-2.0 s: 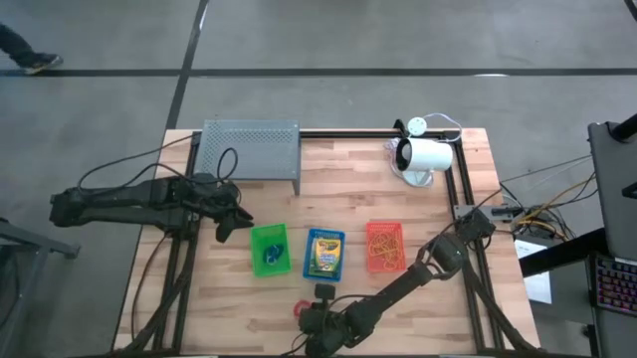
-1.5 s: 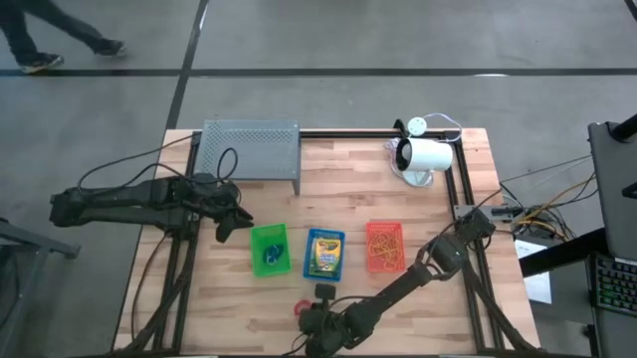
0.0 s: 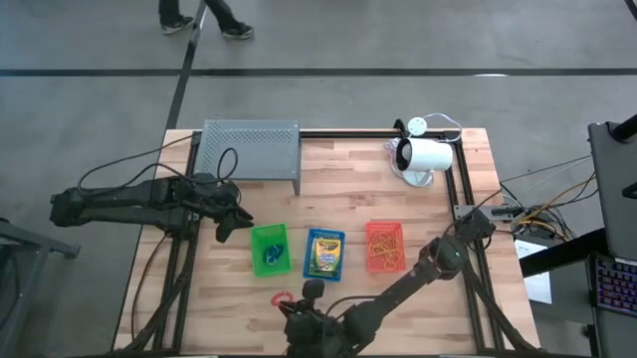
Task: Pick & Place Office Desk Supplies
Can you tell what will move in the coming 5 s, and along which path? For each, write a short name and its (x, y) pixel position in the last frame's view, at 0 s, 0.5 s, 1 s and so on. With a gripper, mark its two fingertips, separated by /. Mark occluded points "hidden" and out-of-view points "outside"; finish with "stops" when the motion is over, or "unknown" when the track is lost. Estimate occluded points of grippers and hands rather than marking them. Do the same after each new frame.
red ring clip: (283, 299) (273, 274) (262, 261) (256, 257) (259, 251) (268, 248) (272, 247) (274, 249) hidden hidden hidden
robot's right gripper: (281, 304)/(282, 301) (271, 275)/(272, 272) (259, 263)/(260, 261) (255, 261)/(256, 258) (255, 254)/(255, 251) (270, 247)/(270, 245) (272, 248)/(272, 246) (269, 248)/(269, 245) (269, 252)/(270, 249) stops

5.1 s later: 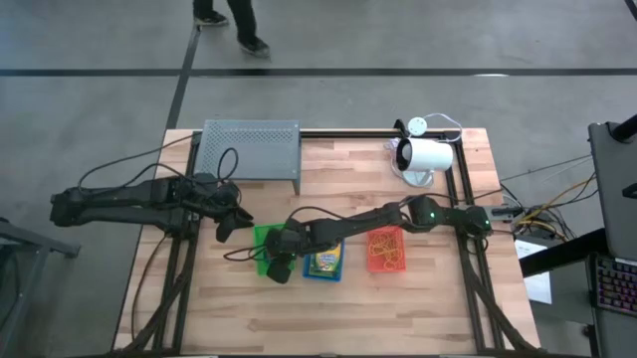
robot's right gripper: (271, 256)/(273, 251) (266, 256)/(268, 249) (263, 257)/(265, 250) (258, 255)/(260, 248) (275, 233)/(277, 226) (339, 192)/(342, 185) (364, 190)/(366, 182) stops

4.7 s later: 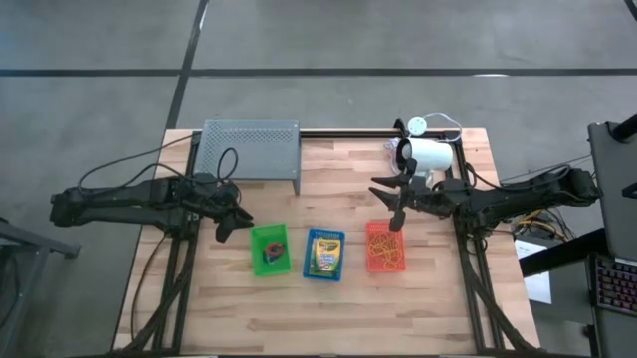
robot's left gripper: (253, 219)/(253, 225) (253, 219)/(253, 225) (253, 218)/(254, 224) (237, 206)/(242, 212) (233, 216)/(236, 223) (239, 213)/(244, 217) (239, 216)/(246, 218) (242, 215)/(251, 217) stops

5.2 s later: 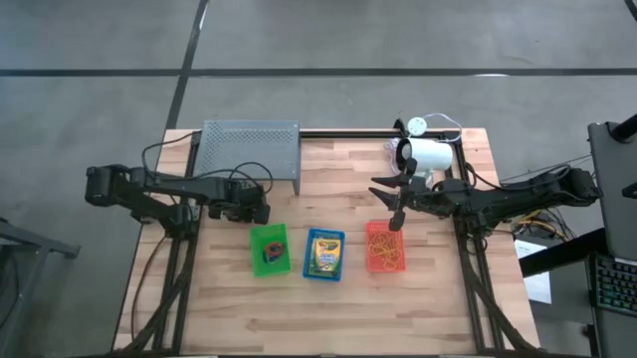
red ring clip: hidden hidden hidden hidden hidden hidden hidden (267, 225) (268, 239) (270, 249) (271, 252)
robot's left gripper: (246, 218)/(248, 218) (248, 218)/(248, 218) (246, 216)/(246, 216) (244, 210)/(244, 210) (245, 203)/(245, 203) (255, 197)/(255, 197) (268, 203)/(268, 203) (267, 225)/(267, 225) (267, 238)/(267, 238) (268, 240)/(268, 240) (267, 245)/(267, 245)

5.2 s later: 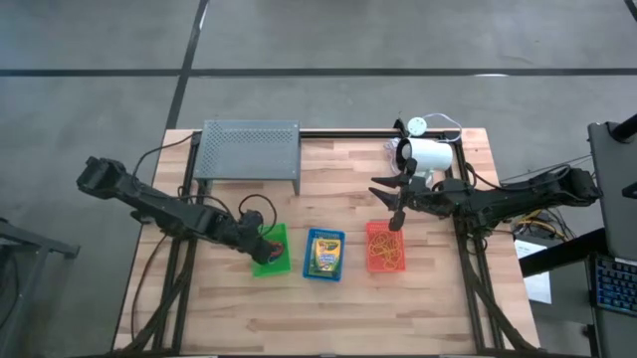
robot's left gripper: (265, 247)/(265, 247) (263, 246)/(268, 250) (262, 246)/(268, 250) (273, 225)/(277, 231) (276, 194)/(281, 205) (271, 193)/(276, 207) (267, 186)/(273, 197) (270, 192)/(278, 201) (289, 200)/(298, 211) (269, 187)/(277, 198) (264, 185)/(271, 197)

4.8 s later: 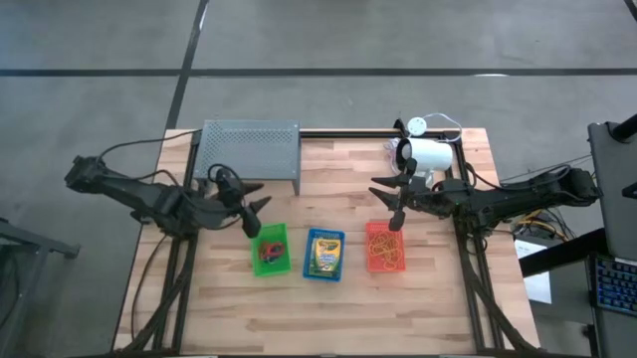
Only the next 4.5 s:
robot's left gripper: (264, 185)/(272, 197) (263, 187)/(271, 199) (266, 190)/(273, 201) (256, 186)/(262, 197) (258, 204)/(259, 218) stops
robot's right gripper: (368, 187)/(371, 180) (373, 182)/(375, 174) (370, 198)/(371, 190) (384, 207)/(386, 200) (402, 230)/(406, 227) (413, 237)/(419, 235) (404, 241)/(411, 238) (400, 238)/(406, 236) stops

